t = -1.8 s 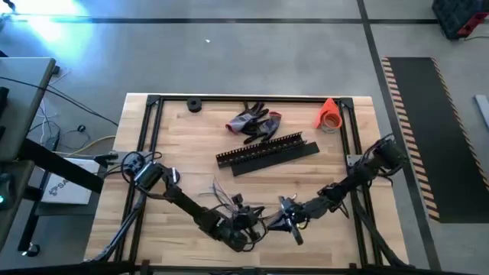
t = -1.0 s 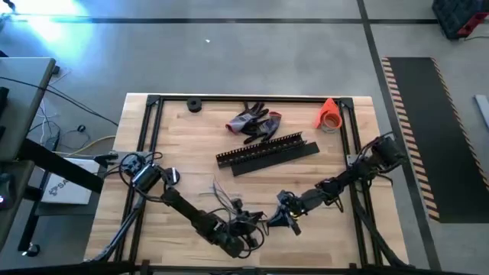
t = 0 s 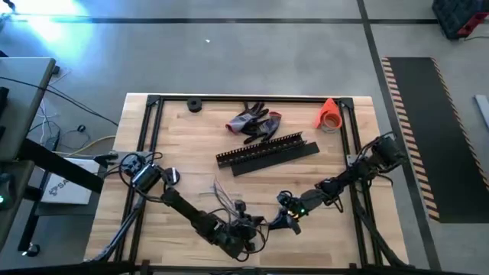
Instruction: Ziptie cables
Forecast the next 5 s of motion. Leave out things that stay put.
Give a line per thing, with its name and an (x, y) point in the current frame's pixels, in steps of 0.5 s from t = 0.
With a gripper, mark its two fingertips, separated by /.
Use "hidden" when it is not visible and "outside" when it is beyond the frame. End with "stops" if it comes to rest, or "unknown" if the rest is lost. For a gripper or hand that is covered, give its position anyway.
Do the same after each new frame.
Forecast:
black zip tie: (261, 231) (256, 233) (252, 234) (251, 230) (253, 219) (254, 213) stops
left gripper: (264, 218)/(264, 219) (264, 216)/(264, 218) (264, 215)/(264, 216) (262, 208)/(263, 210) (257, 195)/(258, 196) (254, 187)/(255, 188) (252, 187)/(253, 189) (249, 188)/(251, 190) (247, 186)/(249, 188) (244, 186)/(246, 188) (238, 189)/(240, 190)
right gripper: (268, 226)/(269, 228) (270, 232)/(271, 234) (272, 238)/(273, 240) (275, 240)/(277, 242) (279, 234)/(282, 239) (275, 235)/(279, 242) (262, 236)/(266, 243) (256, 240)/(263, 246) (258, 244)/(264, 250) (252, 241)/(257, 246) (247, 241)/(252, 245)

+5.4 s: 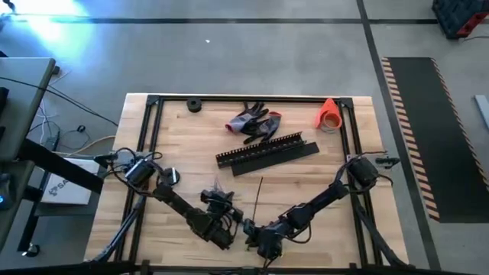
black zip tie: (254, 212) (258, 211) (261, 210) (260, 212) (255, 215) (254, 217) (255, 219) (260, 220) (265, 223) (269, 229) (269, 228)
left gripper: (232, 192)/(235, 193) (233, 194)/(235, 195) (233, 196)/(235, 198) (238, 200)/(240, 202) (243, 202)/(245, 203) (246, 203)/(247, 204) (247, 203)/(248, 205) (254, 210)/(256, 216) (256, 207)/(258, 218) (257, 213)/(257, 224) (256, 217)/(257, 228)
right gripper: (245, 242)/(248, 247) (247, 242)/(249, 245) (248, 241)/(250, 243) (257, 239)/(258, 241) (268, 234)/(269, 235) (272, 231)/(272, 232) (271, 230)/(271, 232) (269, 229)/(270, 230) (269, 228)/(270, 230) (270, 233)/(271, 234) (269, 242)/(270, 244)

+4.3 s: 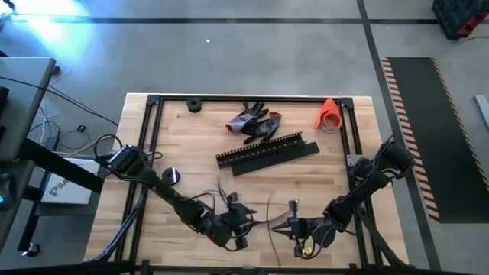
black zip tie: (269, 229) (269, 228) (268, 228) (268, 226) (269, 222) (269, 218) (270, 213) (270, 207) stops
left gripper: (258, 212)/(258, 222) (257, 215)/(257, 226) (256, 219)/(256, 230) (255, 222)/(256, 233) (255, 218)/(257, 229) (255, 215)/(258, 226) (257, 213)/(261, 223) (265, 212)/(268, 222) (268, 216)/(271, 225) (269, 215)/(272, 225) (270, 212)/(273, 222)
right gripper: (270, 229)/(271, 231) (269, 238)/(271, 240) (268, 247)/(270, 249) (267, 254)/(270, 256) (268, 251)/(270, 254) (268, 249)/(270, 251) (272, 234)/(273, 236) (273, 219)/(274, 221) stops

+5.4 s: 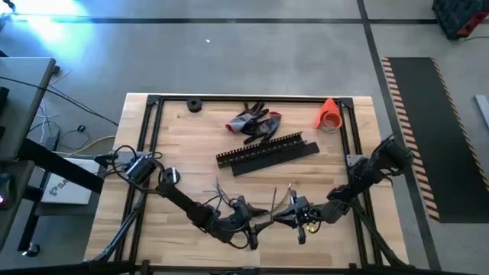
left gripper: (269, 211)/(273, 222) (270, 209)/(273, 221) (270, 212)/(273, 223) (273, 211)/(276, 223) (278, 210)/(281, 222) (280, 208)/(285, 220) (281, 207)/(285, 216) (282, 207)/(285, 214) (283, 207)/(284, 213) (280, 207)/(282, 214) (271, 212)/(275, 220)
right gripper: (272, 218)/(273, 219) (271, 222)/(272, 224) (270, 219)/(271, 221) (276, 218)/(277, 220) (281, 218)/(282, 220) (280, 212)/(281, 214) (280, 209)/(280, 212) (280, 209)/(280, 212) (280, 209)/(280, 212) (283, 209)/(283, 212) (280, 204)/(281, 207)

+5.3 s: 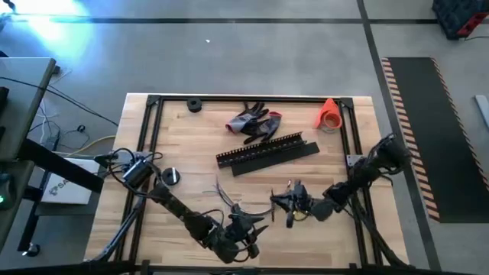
black zip tie: (273, 209) (272, 209) (272, 207) (273, 206) (274, 203) (271, 200) stops
left gripper: (264, 218)/(268, 225) (267, 213)/(270, 219) (269, 212)/(272, 216) (272, 211)/(274, 213) (274, 212)/(275, 215) stops
right gripper: (270, 197)/(270, 199) (268, 199)/(269, 202) (270, 204)/(270, 207) (271, 209)/(272, 213) (277, 212)/(277, 218) (282, 208)/(284, 221) (276, 204)/(278, 215) (273, 206)/(275, 215) (272, 209)/(274, 213) stops

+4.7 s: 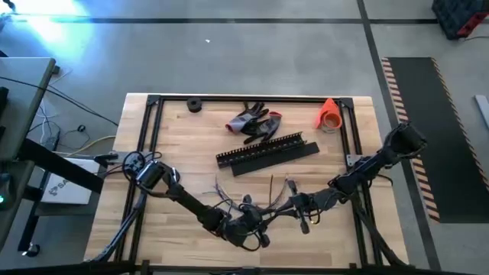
black zip tie: (270, 198) (269, 198) (268, 199) (268, 201) (266, 201) (268, 205) (270, 208) stops
left gripper: (273, 210)/(277, 216) (273, 212)/(277, 216) (274, 215)/(277, 218) (275, 224)/(276, 226) stops
right gripper: (274, 212)/(274, 214) (272, 213)/(273, 215) (275, 202)/(278, 211) (269, 183)/(270, 194) (264, 185)/(264, 194) (265, 191)/(266, 194) (267, 195)/(268, 196) (268, 197)/(268, 199) stops

